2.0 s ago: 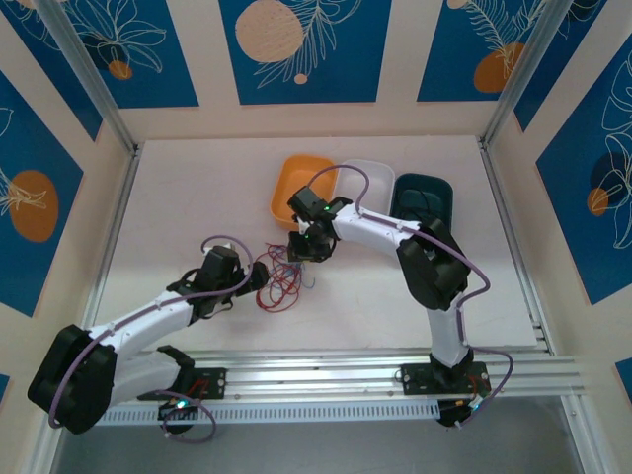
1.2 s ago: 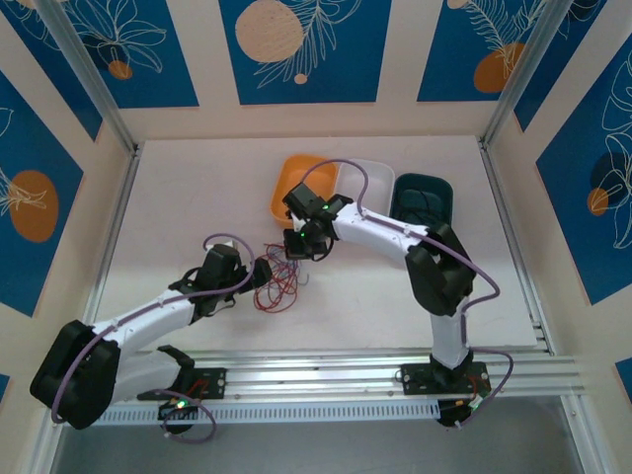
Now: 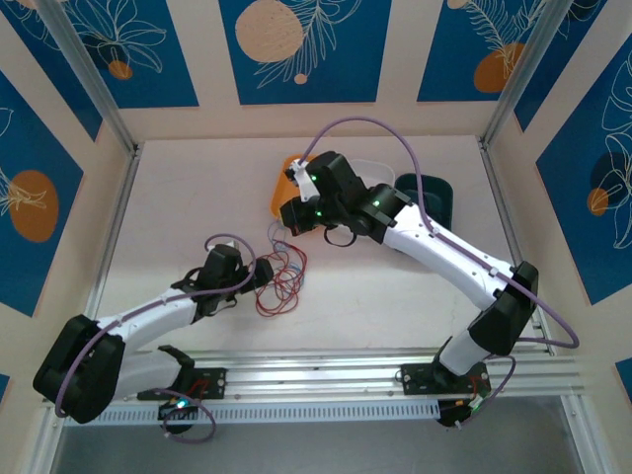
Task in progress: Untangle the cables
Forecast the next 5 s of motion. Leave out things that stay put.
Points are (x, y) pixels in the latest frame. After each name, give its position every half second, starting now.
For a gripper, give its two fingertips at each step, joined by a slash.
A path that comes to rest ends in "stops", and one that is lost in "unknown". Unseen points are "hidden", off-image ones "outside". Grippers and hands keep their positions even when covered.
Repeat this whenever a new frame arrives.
thin blue cable: (279, 241) (281, 237) (275, 232) (271, 227) (276, 208) (272, 200) (302, 181) (341, 170) (360, 189) (363, 202) (363, 205)
robot's left gripper: (238, 281)/(267, 270) (240, 262)/(263, 256) (253, 242)/(272, 240) (272, 233)/(274, 232) (252, 215)/(253, 215) (250, 197)/(250, 197) (290, 168)/(291, 168) (336, 151)/(336, 151) (359, 169)/(359, 169) (361, 190)/(367, 191) (351, 192)/(365, 194)
robot's right gripper: (284, 215)/(284, 215) (283, 208)/(284, 208) (277, 205)/(277, 205) (277, 206)/(277, 206) (331, 198)/(331, 198) (340, 197)/(351, 197) (346, 198)/(372, 198) (371, 190)/(409, 194) (388, 190)/(427, 197) (393, 192)/(431, 202) (393, 195)/(430, 206)

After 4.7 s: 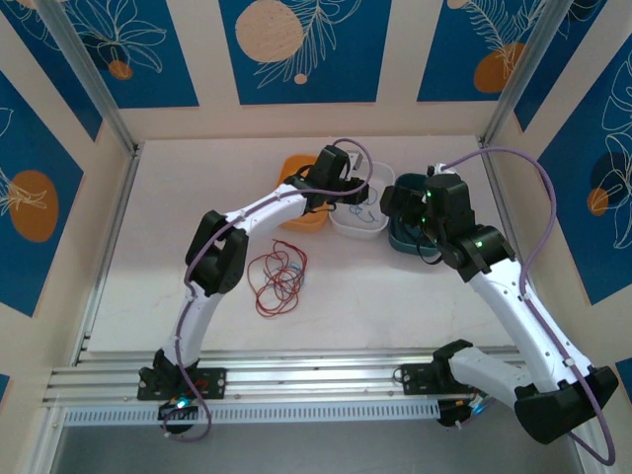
thin blue cable: (290, 272) (290, 272) (290, 272) (290, 272) (290, 272) (290, 272) (290, 272) (291, 266) (291, 257) (295, 249) (294, 221)
long red cable: (281, 281) (281, 281) (281, 281) (281, 281) (281, 281) (281, 281) (281, 281) (281, 280) (281, 278) (289, 279) (294, 279)
robot's left gripper: (359, 192)/(366, 193) (335, 191)/(357, 194) (272, 203)/(307, 203) (233, 251)/(267, 243) (226, 264)/(259, 253) (226, 265)/(259, 253) (228, 265)/(260, 253) (233, 265)/(264, 252) (235, 265)/(266, 252) (239, 268)/(270, 256) (240, 269)/(271, 257)
robot's right gripper: (393, 194)/(430, 205) (392, 196)/(428, 207) (349, 219)/(374, 221) (309, 257)/(321, 256) (297, 262)/(306, 261) (297, 265)/(306, 264) (295, 266)/(303, 265) (298, 252)/(298, 252) (296, 228)/(296, 228) (297, 207)/(297, 207) (293, 173)/(293, 173)

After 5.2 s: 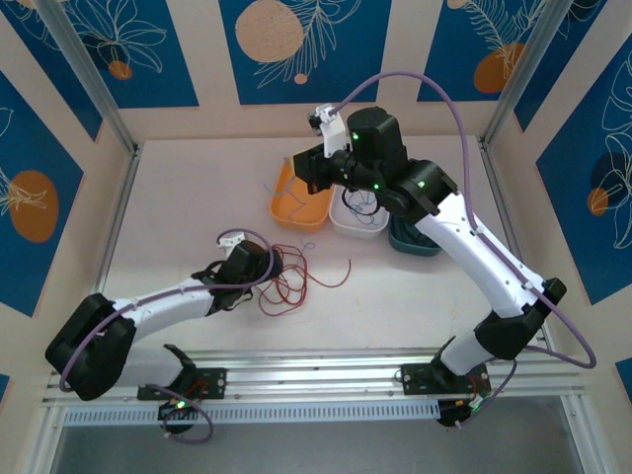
thin blue cable: (293, 208) (301, 194) (308, 179) (316, 165) (317, 159) (319, 152) (316, 151) (315, 150) (343, 149) (377, 147) (371, 129)
robot's left gripper: (241, 270)/(272, 258) (242, 271)/(272, 259) (241, 272)/(271, 259) (238, 274)/(268, 260) (238, 277)/(268, 262) (246, 271)/(270, 260) (277, 238)/(298, 242) (291, 234)/(305, 237) (283, 246)/(287, 246) (270, 247)/(278, 245) (247, 242)/(277, 237)
robot's right gripper: (293, 159)/(294, 159) (307, 120)/(307, 120) (325, 86)/(325, 86) (338, 73)/(338, 73) (347, 53)/(347, 53) (343, 45)/(343, 45) (338, 45)/(338, 45) (334, 51)/(334, 51) (367, 52)/(367, 52) (399, 53)/(399, 53) (386, 53)/(386, 53)

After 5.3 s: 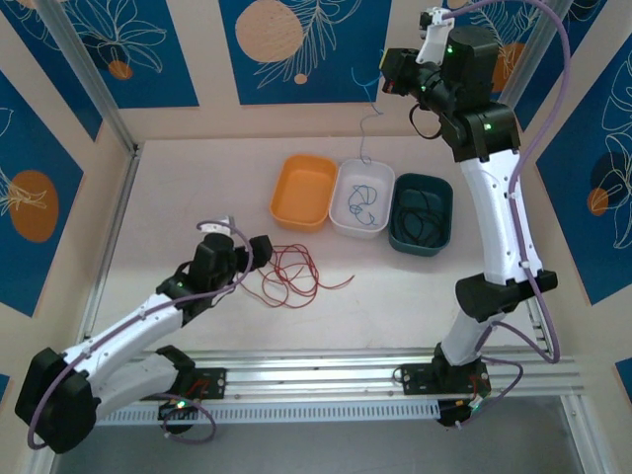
thin blue cable: (367, 118) (371, 166) (365, 186) (366, 199) (366, 205) stops
short red cable: (270, 278) (270, 278) (270, 278) (270, 278) (270, 278) (270, 278) (270, 278) (268, 279) (267, 280) (263, 279) (251, 272)
robot's left gripper: (231, 247)/(263, 239) (222, 254)/(254, 246) (221, 257)/(254, 248) (222, 261)/(254, 251) (222, 262)/(255, 253) (222, 263)/(254, 252) (220, 270)/(253, 260) (230, 284)/(249, 278) (234, 286)/(244, 282) (237, 284)/(237, 284) (231, 270)/(231, 270)
robot's right gripper: (388, 55)/(389, 55) (381, 100)/(381, 100) (381, 137)/(381, 137) (371, 171)/(371, 172) (363, 178)/(373, 179) (359, 176)/(384, 177) (327, 206)/(362, 203) (316, 247)/(351, 246) (304, 258)/(339, 258) (295, 273)/(329, 268) (290, 271)/(324, 263)

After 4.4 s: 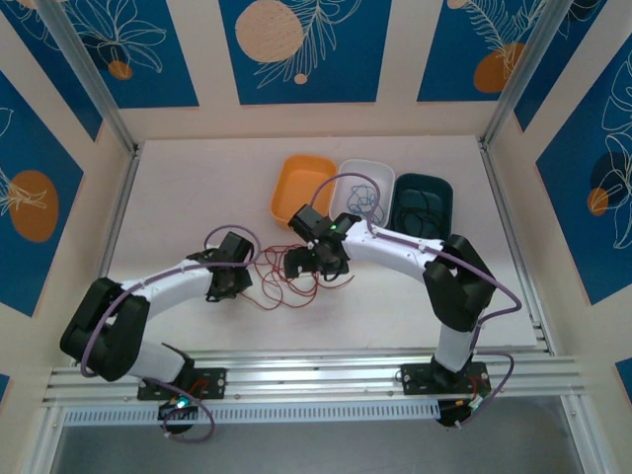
short red cable: (266, 280) (254, 273) (241, 265) (229, 252) (217, 220) (238, 180) (281, 147) (300, 172) (309, 191) (307, 194) (305, 198)
robot's left gripper: (235, 285)/(238, 284) (235, 276)/(235, 276) (216, 250)/(216, 250) (206, 230)/(207, 230) (189, 198)/(190, 198) (215, 152)/(215, 152) (261, 118)/(262, 118) (288, 145)/(288, 145) (295, 176)/(295, 176) (288, 181)/(290, 181) (284, 182)/(293, 182)
robot's right gripper: (296, 272)/(330, 268) (290, 271)/(325, 264) (287, 271)/(321, 264) (295, 276)/(328, 271) (296, 276)/(329, 270) (290, 259)/(323, 254) (308, 242)/(344, 238) (331, 233)/(369, 232) (344, 223)/(383, 225) (350, 220)/(389, 224) (360, 211)/(398, 218)

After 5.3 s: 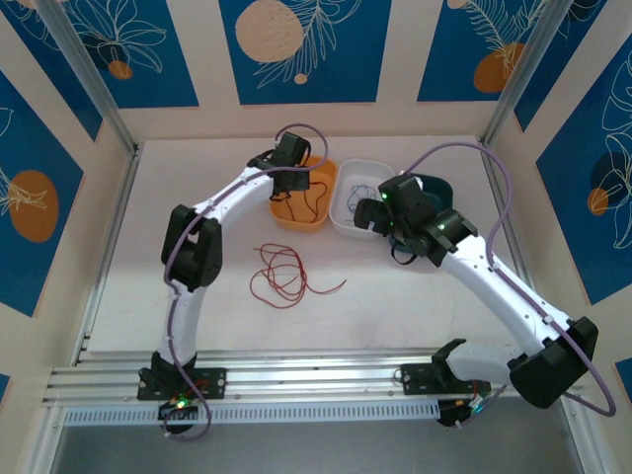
long red cable: (287, 276) (287, 276) (287, 276) (287, 276) (285, 274) (279, 269) (274, 265) (271, 263) (268, 260) (267, 257) (276, 247)
robot's left gripper: (282, 179)/(302, 180) (247, 176)/(283, 172) (186, 233)/(220, 217) (161, 271)/(193, 248) (164, 273)/(196, 251) (165, 271)/(196, 249) (173, 268)/(204, 248) (212, 262)/(242, 252) (228, 258)/(245, 252) (226, 256)/(231, 254) (216, 264)/(231, 257)
robot's right gripper: (366, 212)/(404, 221) (329, 230)/(351, 230) (298, 259)/(308, 254) (296, 265)/(303, 260) (293, 272)/(299, 267) (292, 265)/(294, 264) (284, 249)/(285, 249) (282, 237)/(283, 236) (278, 229)/(278, 228) (278, 207)/(279, 206) (304, 187)/(304, 187)

